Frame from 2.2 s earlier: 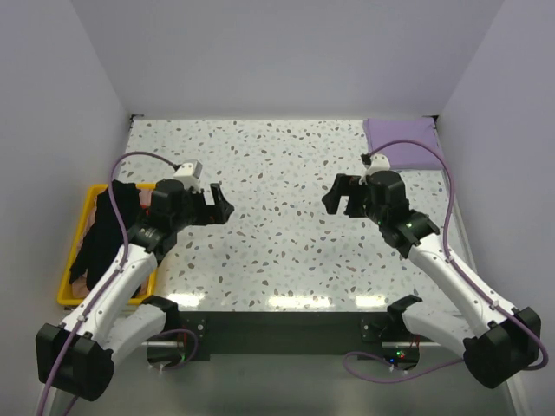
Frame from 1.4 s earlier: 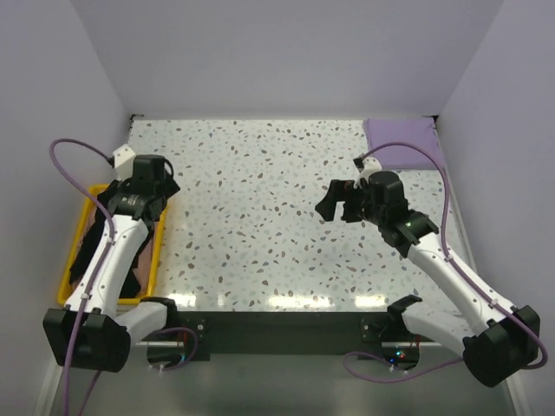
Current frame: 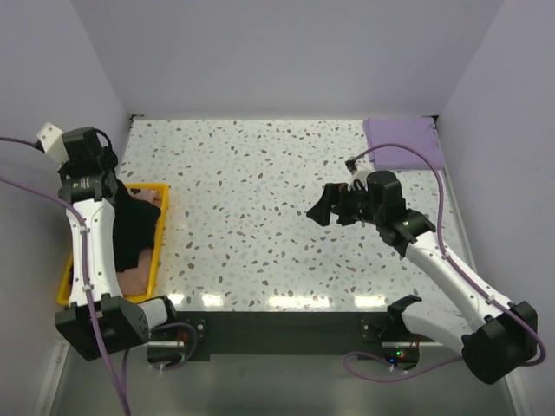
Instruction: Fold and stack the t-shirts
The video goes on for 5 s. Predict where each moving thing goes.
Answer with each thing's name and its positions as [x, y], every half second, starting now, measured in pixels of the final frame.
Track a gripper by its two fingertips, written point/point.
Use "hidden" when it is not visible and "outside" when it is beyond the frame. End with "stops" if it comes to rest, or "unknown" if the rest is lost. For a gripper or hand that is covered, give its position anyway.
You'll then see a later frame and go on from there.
black t-shirt: [117, 227] [183, 182] [249, 177] [273, 221] [273, 221] [273, 221] [276, 219] [278, 221] [284, 224] stops
robot's left gripper: [98, 169]/[98, 169] [140, 106]/[140, 106] [218, 131]/[231, 127] [221, 211]/[231, 207] [236, 255]/[249, 252] [262, 264]/[279, 267] [281, 269]/[284, 270] [241, 236]/[241, 236] [250, 242]/[263, 242] [268, 261]/[290, 267] [270, 261]/[270, 261]
robot's right gripper: [308, 213]/[330, 209] [307, 213]/[330, 209] [309, 209]/[332, 205] [300, 236]/[319, 234] [298, 247]/[316, 246] [299, 249]/[308, 248] [318, 235]/[320, 235] [351, 222]/[353, 222] [362, 173]/[366, 174] [351, 155]/[363, 157] [356, 187]/[373, 191]

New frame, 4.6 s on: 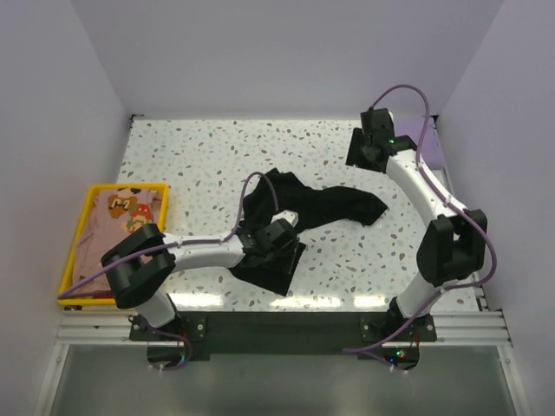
black t-shirt: [291, 224] [286, 224] [283, 224] [283, 224] [283, 224] [287, 209] [285, 192] [275, 128] [274, 80] [278, 151] [279, 171]
robot's left gripper: [273, 260]/[290, 266] [253, 260]/[253, 260] [224, 239]/[224, 239] [264, 239]/[284, 242] [269, 246]/[273, 246] [243, 223]/[243, 223] [217, 189]/[217, 189] [193, 77]/[193, 77] [183, 63]/[183, 63] [192, 228]/[210, 220] [185, 229]/[200, 218]
robot's right gripper: [351, 162]/[366, 165] [352, 198]/[369, 202] [341, 224]/[363, 228] [345, 201]/[365, 205] [354, 194]/[363, 195] [365, 181]/[366, 181] [366, 151]/[366, 151] [360, 77]/[360, 77] [376, 77]/[376, 77] [357, 210]/[373, 222] [357, 215]/[371, 225]

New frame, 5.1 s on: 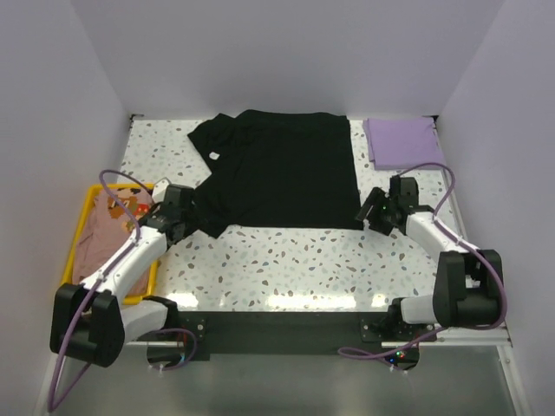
black t-shirt: [279, 171] [278, 172] [277, 172] [275, 174] [269, 182] [267, 187] stops
robot's left gripper: [184, 231]/[200, 220] [177, 202]/[192, 191] [181, 211]/[193, 203] [190, 223]/[190, 223] [209, 253]/[209, 253] [210, 261]/[222, 253] [186, 211]/[197, 203] [188, 196]/[198, 188] [191, 184]/[198, 180] [194, 184]/[194, 184] [188, 198]/[188, 198]

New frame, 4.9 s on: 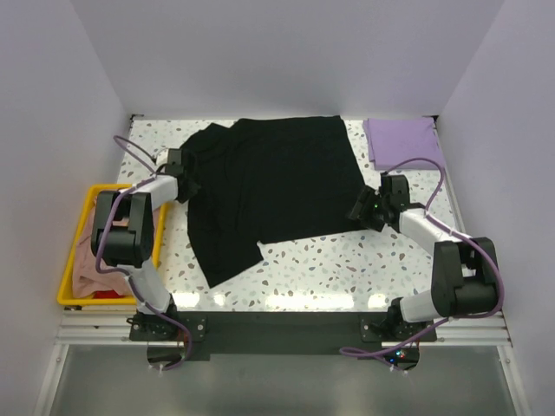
black t-shirt: [267, 188] [267, 188] [267, 188] [267, 188] [267, 190] [267, 191] [281, 191] [289, 191] [289, 191] [287, 191] [285, 193]
robot's left gripper: [190, 195]/[190, 195] [179, 216]/[179, 216] [178, 207]/[180, 205] [194, 227]/[195, 226] [190, 237]/[191, 236] [187, 240]/[188, 239] [191, 238]/[192, 237] [196, 234]/[204, 228] [202, 250]/[211, 244] [209, 244]/[209, 244] [195, 248]/[195, 248]
robot's right gripper: [346, 215]/[360, 223] [346, 216]/[360, 224] [348, 216]/[362, 223] [348, 183]/[364, 191] [329, 152]/[345, 157] [325, 154]/[341, 158] [346, 155]/[361, 162] [356, 158]/[371, 168] [360, 163]/[376, 174] [358, 198]/[375, 209] [365, 213]/[383, 224]

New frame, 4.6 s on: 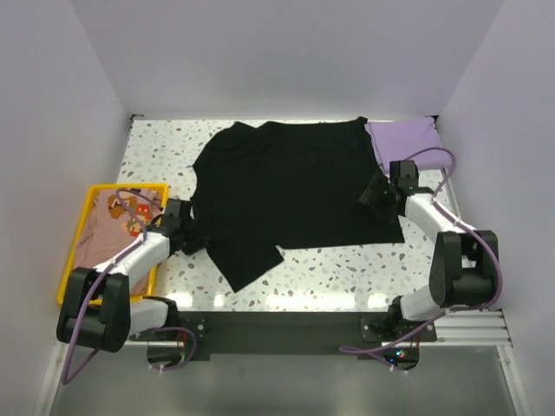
black t-shirt: [287, 192] [284, 194] [281, 196] [278, 198] stops
robot's left gripper: [206, 244]/[206, 244] [195, 249]/[196, 248] [205, 262]/[215, 255] [213, 282]/[225, 276] [210, 280]/[220, 274] [218, 272]/[218, 272] [218, 264]/[218, 264] [211, 260]/[211, 260] [209, 260]/[209, 260] [210, 258]/[210, 258] [206, 251]/[206, 251]
robot's right gripper: [359, 203]/[375, 214] [366, 220]/[384, 232] [372, 239]/[388, 252] [371, 244]/[388, 256] [370, 244]/[386, 256] [374, 240]/[390, 253] [382, 242]/[385, 244] [385, 239]/[385, 239] [378, 243]/[390, 252] [387, 242]/[395, 247] [389, 238]/[389, 238]

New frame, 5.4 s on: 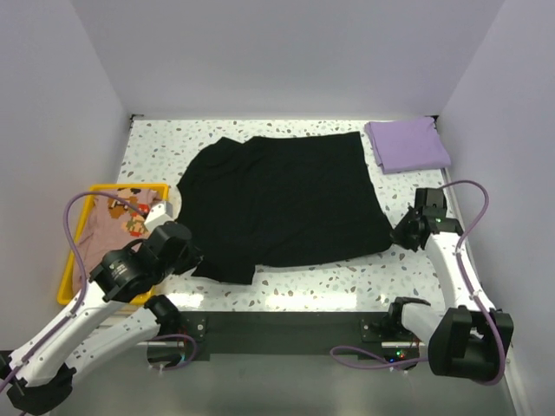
black t-shirt: [277, 205] [277, 203] [279, 191] stops
robot's left gripper: [201, 253]/[201, 253] [208, 234]/[208, 234] [207, 203]/[207, 203] [202, 192]/[202, 192] [198, 190]/[198, 190] [194, 194]/[204, 188] [195, 209]/[207, 201] [209, 216]/[219, 209] [198, 202]/[209, 194] [199, 202]/[210, 194] [203, 206]/[213, 199]
robot's right gripper: [393, 239]/[393, 240] [384, 223]/[384, 224] [376, 196]/[377, 196] [375, 183]/[376, 184] [374, 182]/[374, 182] [367, 178]/[377, 186] [359, 183]/[372, 192] [272, 208]/[287, 209] [239, 224]/[253, 225] [240, 219]/[240, 219] [245, 195]/[246, 195]

